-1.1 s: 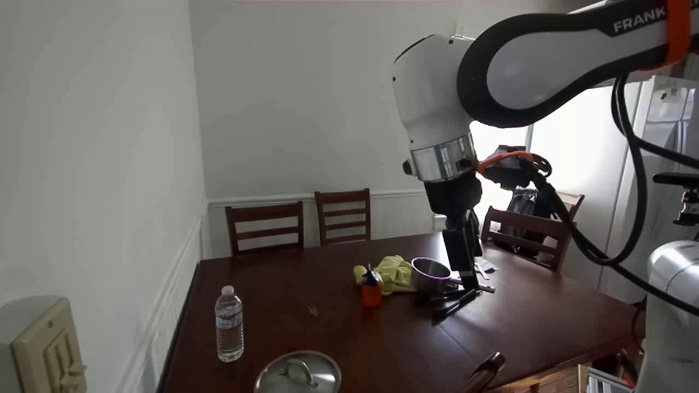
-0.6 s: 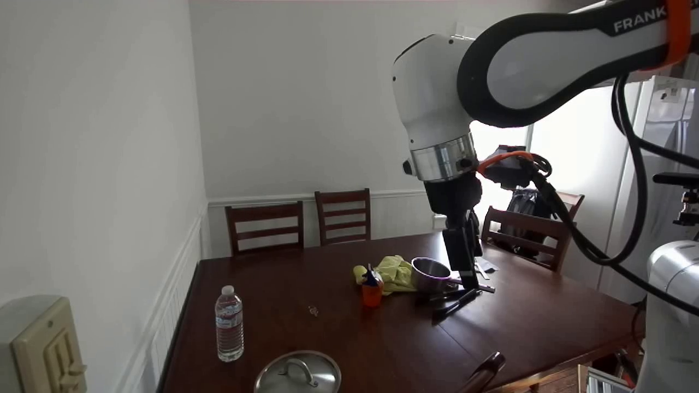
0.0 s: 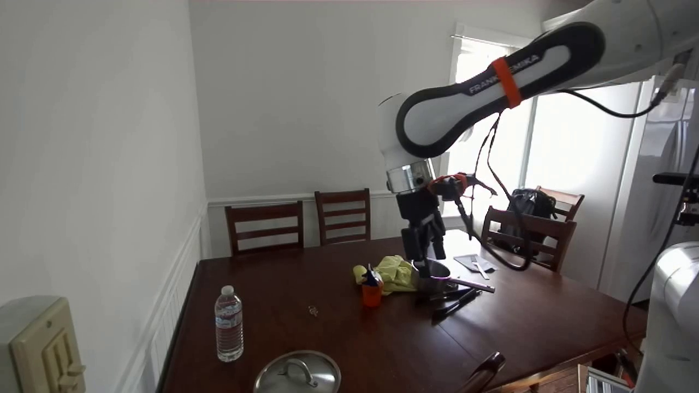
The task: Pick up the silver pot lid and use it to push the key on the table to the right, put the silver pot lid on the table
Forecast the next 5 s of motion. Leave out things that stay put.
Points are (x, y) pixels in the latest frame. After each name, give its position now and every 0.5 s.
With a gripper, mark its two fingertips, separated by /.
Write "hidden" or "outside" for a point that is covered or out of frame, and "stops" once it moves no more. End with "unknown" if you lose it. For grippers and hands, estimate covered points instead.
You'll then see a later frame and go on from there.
silver pot lid: (297, 379) (297, 379) (297, 379) (297, 379) (297, 379) (297, 379) (297, 379) (297, 379) (296, 370) (292, 301) (316, 281)
gripper: (440, 258)/(425, 275) (371, 305)/(351, 331) (346, 318)/(321, 343) (290, 325)/(262, 342) (283, 342)/(254, 358) (308, 346)/(280, 367) (309, 353)/(283, 374) (302, 361)/(290, 371) (296, 364)/(293, 367) (298, 282)/(294, 284) (320, 268)/(316, 268)

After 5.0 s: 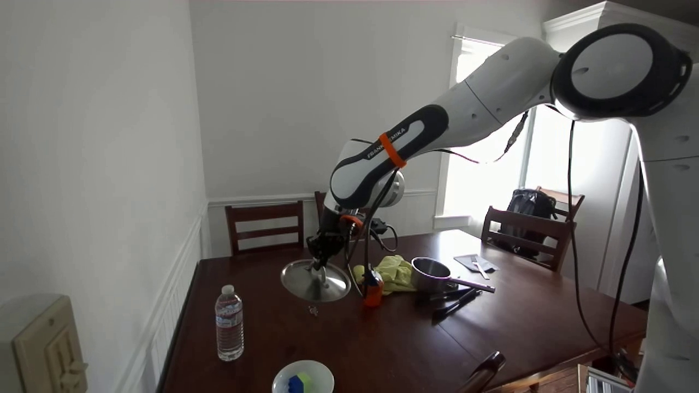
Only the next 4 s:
silver pot lid: (316, 281) (300, 283) (283, 294) (274, 299) (276, 307) (288, 310) stops
small metal key: (313, 311) (313, 311) (313, 311) (313, 311) (313, 311) (313, 311) hidden hidden (336, 303)
gripper: (320, 268)/(316, 268) (306, 272)/(302, 272) (286, 281)/(281, 281) (276, 290)/(272, 290) (280, 296)/(276, 296) (288, 299)/(284, 299) (312, 292)/(308, 292) (305, 285)/(301, 285) (294, 296)/(290, 296)

